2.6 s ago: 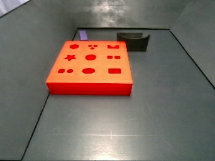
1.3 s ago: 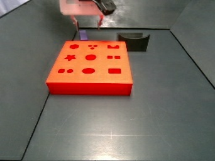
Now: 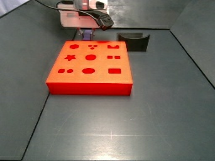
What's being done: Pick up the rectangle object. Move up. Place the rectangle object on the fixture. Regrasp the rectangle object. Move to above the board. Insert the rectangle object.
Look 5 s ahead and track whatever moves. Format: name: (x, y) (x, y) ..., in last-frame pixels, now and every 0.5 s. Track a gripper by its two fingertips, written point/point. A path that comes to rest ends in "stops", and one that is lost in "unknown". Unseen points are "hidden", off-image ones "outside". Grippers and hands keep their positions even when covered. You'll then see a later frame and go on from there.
purple rectangular block: (87, 37) (87, 36) (87, 35) (87, 33) (86, 21) (85, 10) (85, 1) (92, 2) (100, 2) (110, 3) (120, 2)
gripper: (93, 41)/(83, 41) (92, 41)/(84, 41) (92, 40)/(84, 40) (92, 37)/(84, 37) (92, 26)/(83, 26) (91, 14)/(82, 14) outside (96, 3)/(87, 3) (107, 6)/(97, 5) (115, 7)/(105, 7) (127, 5)/(117, 5)

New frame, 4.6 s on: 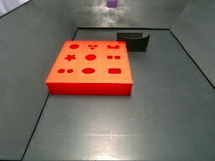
purple rectangular block: (112, 3) (122, 2) (129, 7) (134, 13) (133, 26) (133, 37) stops
gripper: (117, 7)/(107, 6) (129, 5)/(118, 5) (139, 4)/(128, 5) (141, 15)/(131, 15) (139, 33)/(130, 33) (139, 37)/(130, 37) (145, 35)/(125, 35) (149, 19)/(127, 19) (153, 7)/(129, 5) (154, 2)/outside (153, 2)/outside

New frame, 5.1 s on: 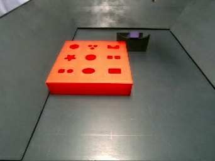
purple rectangular block: (132, 38) (132, 38) (132, 38) (132, 38) (132, 38) (132, 38) (132, 38) (133, 36) (133, 26) (134, 17) hidden
gripper: (153, 2)/outside (152, 0)/outside outside outside (148, 2)/(124, 0) (143, 19)/(122, 18) (142, 32)/(122, 32) (142, 36)/(123, 36) (136, 37)/(128, 37) (139, 22)/(130, 22) (141, 4)/(131, 4)

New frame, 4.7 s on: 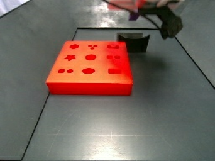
purple rectangular block: (135, 13) hidden hidden hidden hidden hidden (101, 2) (109, 20) (113, 37) (116, 53) (115, 60)
gripper: (140, 14)/(130, 14) outside outside outside outside outside outside (133, 15)/(115, 14) (125, 37)/(110, 37) (124, 53)/(110, 53) (122, 60)/(109, 60)

